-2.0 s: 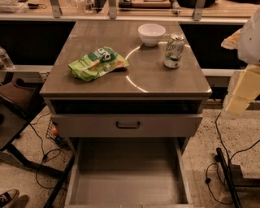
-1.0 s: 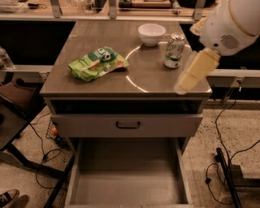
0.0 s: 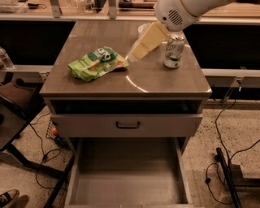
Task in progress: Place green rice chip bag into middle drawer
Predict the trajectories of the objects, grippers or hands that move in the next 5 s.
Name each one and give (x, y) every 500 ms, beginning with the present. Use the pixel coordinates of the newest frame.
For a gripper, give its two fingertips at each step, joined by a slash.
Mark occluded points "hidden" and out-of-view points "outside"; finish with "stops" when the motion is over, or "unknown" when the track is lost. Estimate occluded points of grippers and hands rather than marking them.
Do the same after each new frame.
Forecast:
robot gripper: (131, 58)/(155, 6) (114, 57)/(127, 4) (91, 57)/(93, 5) (85, 64)/(84, 16) (78, 71)/(76, 27) (83, 76)/(78, 37) (87, 82)/(80, 48) (87, 80)/(80, 55) (87, 78)/(81, 57) (87, 78)/(82, 59) (87, 78)/(82, 59)

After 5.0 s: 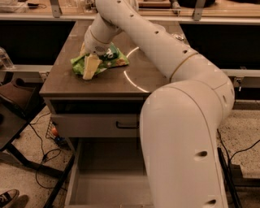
green rice chip bag: (100, 60) (102, 57) (109, 48) (124, 52) (137, 67) (149, 87) (152, 94) (148, 116) (143, 148) (142, 157) (143, 166)
robot gripper: (87, 78)/(82, 59) (88, 74)/(84, 55) (93, 64)/(89, 42) (105, 68)/(103, 42) (116, 82)/(116, 54) (127, 101)/(129, 71) (129, 108)/(132, 77) (126, 129)/(130, 100) (121, 161)/(125, 136) (121, 173)/(124, 148) (123, 180)/(126, 156)

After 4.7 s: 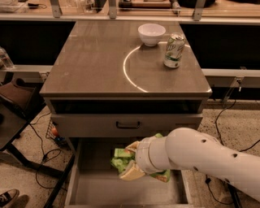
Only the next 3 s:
green rice chip bag: (142, 160) (143, 169) (143, 174) (143, 177) (142, 179) (141, 178) (138, 177)
robot gripper: (121, 177)/(123, 152) (124, 181)/(127, 159) (126, 183)/(129, 163) (127, 184)/(130, 165) (126, 186)/(130, 167) (126, 185)/(131, 165) (126, 183)/(134, 161)

